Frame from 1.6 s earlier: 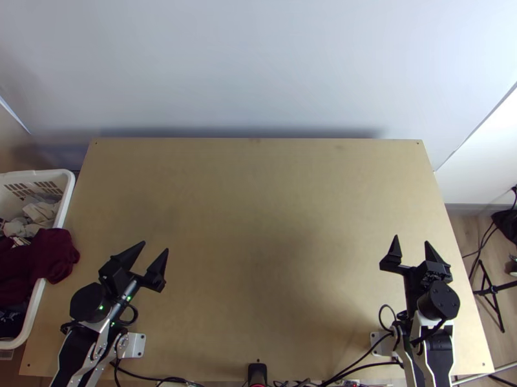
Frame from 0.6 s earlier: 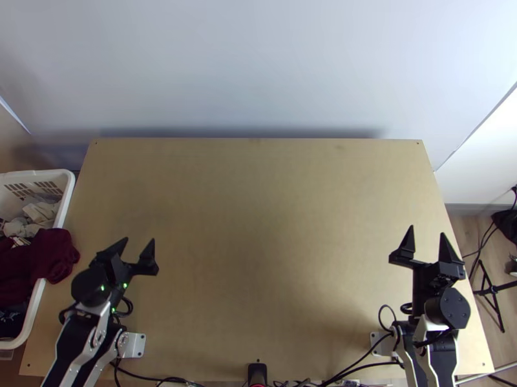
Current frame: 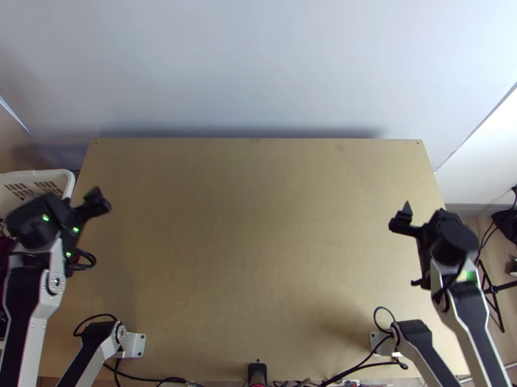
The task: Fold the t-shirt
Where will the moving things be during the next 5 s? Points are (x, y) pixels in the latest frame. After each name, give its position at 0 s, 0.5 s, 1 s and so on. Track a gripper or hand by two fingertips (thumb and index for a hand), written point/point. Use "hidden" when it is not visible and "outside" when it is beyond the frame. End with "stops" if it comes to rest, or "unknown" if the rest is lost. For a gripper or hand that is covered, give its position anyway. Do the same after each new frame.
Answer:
maroon t-shirt: (34, 263) (34, 263) (34, 263) (34, 263) (34, 262) (34, 256) (41, 228) (87, 166) (194, 187) (245, 220) (252, 231)
robot's left gripper: (70, 198)/(100, 187) (10, 233)/(32, 206) outside/(21, 229) (2, 266)/(23, 245) (15, 256)/(19, 253) outside outside (48, 109)/(48, 109) (175, 120)/(175, 120) (280, 175)/(280, 175) (274, 178)/(299, 204)
robot's right gripper: (403, 200)/(440, 208) (393, 199)/(429, 204) (398, 199)/(435, 205) (402, 205)/(440, 212) (404, 210)/(442, 217) (405, 210)/(442, 218) (404, 208)/(442, 214) (404, 206)/(444, 208) (401, 206)/(441, 206) stops

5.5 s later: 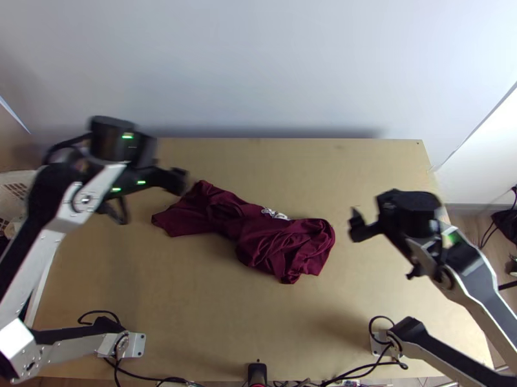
maroon t-shirt: (252, 231) (252, 231) (252, 231) (252, 231) (252, 231) (258, 228) (265, 224) (274, 215) stops
robot's left gripper: (158, 162)/(189, 175) (108, 193)/(141, 196) (106, 213)/(138, 214) (109, 217)/(140, 218) (112, 216)/(143, 218) (125, 214)/(155, 220) (148, 220)/(175, 230) (194, 228)/(215, 248) (241, 230)/(260, 251) (261, 240)/(278, 257) (279, 246)/(280, 246)
robot's right gripper: (348, 209)/(382, 193) (276, 225)/(300, 200) (236, 239)/(254, 215) (240, 238)/(251, 223) (253, 219)/(253, 219) (275, 190)/(275, 190) (306, 165)/(307, 165) (328, 138)/(328, 137) (344, 137)/(345, 137) (350, 141)/(351, 141) (353, 146)/(353, 146)

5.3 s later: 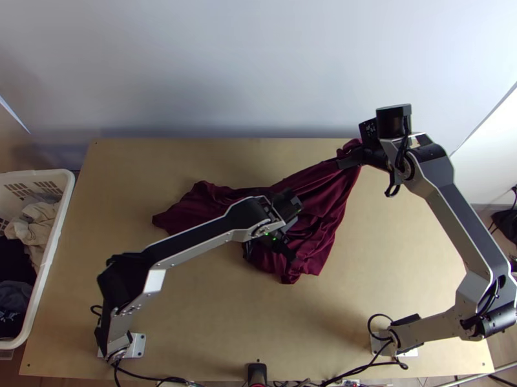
maroon t-shirt: (276, 214) (284, 209) (283, 195) (243, 178) (214, 169) (212, 173) (222, 172) (232, 184) stops
robot's left gripper: (278, 244)/(278, 244) (251, 212)/(251, 212) (202, 165)/(202, 165) (121, 120)/(121, 120) (75, 112)/(75, 112) (97, 114)/(97, 114) (118, 117)/(118, 117) (149, 140)/(172, 142) (198, 189)/(221, 201) (221, 233)/(241, 249) (233, 235)/(252, 250)
robot's right gripper: (357, 148)/(357, 148) (371, 135)/(371, 135) (392, 98)/(393, 98) (390, 64)/(390, 64) (339, 74)/(340, 74) (339, 89)/(339, 89) (344, 101)/(344, 101) (341, 117)/(341, 116) (343, 122)/(343, 122) stops

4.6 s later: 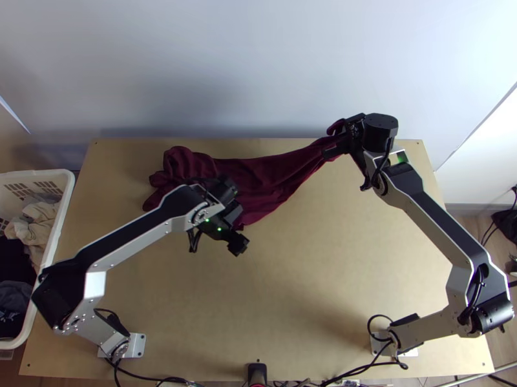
maroon t-shirt: (232, 185) (233, 185) (234, 185) (235, 184) (235, 184) (235, 184) (235, 184) (236, 183) (236, 183) (237, 182) (245, 179)
robot's left gripper: (224, 235)/(243, 251) (233, 233)/(252, 249) (233, 226)/(252, 240) (235, 222)/(248, 231) (225, 212)/(240, 221) (220, 190)/(242, 201) (224, 212)/(245, 226) (231, 217)/(247, 228) (233, 222)/(245, 231) (233, 224)/(240, 229) (236, 220)/(236, 220)
robot's right gripper: (344, 123)/(344, 123) (347, 125)/(347, 125) (353, 123)/(353, 123) (355, 121)/(355, 121) (355, 121)/(355, 121) (353, 123)/(353, 123) (354, 123)/(354, 123) (357, 122)/(357, 122) (358, 121)/(358, 121) stops

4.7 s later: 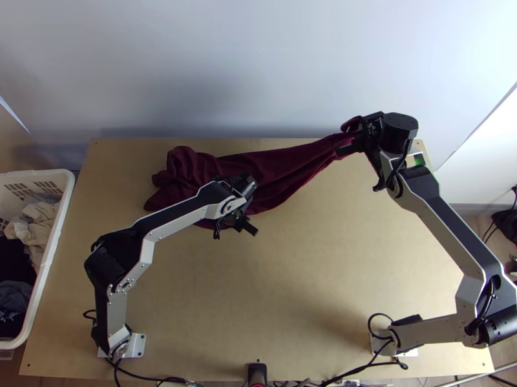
maroon t-shirt: (238, 182) (250, 177) (263, 172) (263, 164) (254, 160) (254, 208) (257, 234) (261, 244) (261, 240) (261, 235) (262, 228)
robot's left gripper: (235, 223)/(238, 225) (232, 207)/(232, 207) (188, 157)/(188, 157) (105, 110)/(105, 110) (29, 109)/(29, 109) outside outside (43, 183)/(43, 183) (108, 172)/(108, 172) (142, 160)/(142, 160) (158, 146)/(158, 146)
robot's right gripper: (360, 121)/(361, 121) (364, 117)/(364, 117) (385, 96)/(385, 96) (438, 71)/(438, 71) (505, 80)/(505, 80) outside outside (504, 163)/(504, 163) (416, 147)/(416, 147) (377, 135)/(377, 135) (360, 124)/(360, 124)

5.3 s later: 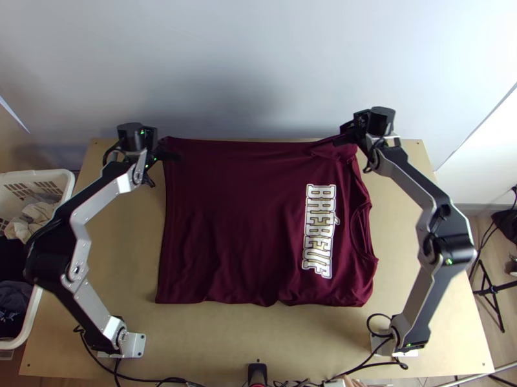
human hand: (327, 386)/(342, 376) (317, 384)/(331, 368) (316, 384)/(325, 364) (326, 386)/(334, 371) outside outside outside outside outside outside outside
robot's left gripper: (162, 142)/(162, 142) (173, 142)/(173, 142) (175, 146)/(175, 146) (174, 147)/(174, 147) (176, 147)/(176, 147) (178, 150)/(178, 150) (180, 152)/(180, 152) stops
robot's right gripper: (352, 122)/(352, 122) (341, 125)/(341, 125) (334, 128)/(338, 127) (335, 127)/(359, 123) (345, 136)/(372, 133) (357, 133)/(385, 133) (348, 152)/(372, 153) (330, 173)/(347, 173) (322, 168)/(338, 168) (325, 162)/(338, 163) (332, 160)/(340, 160)

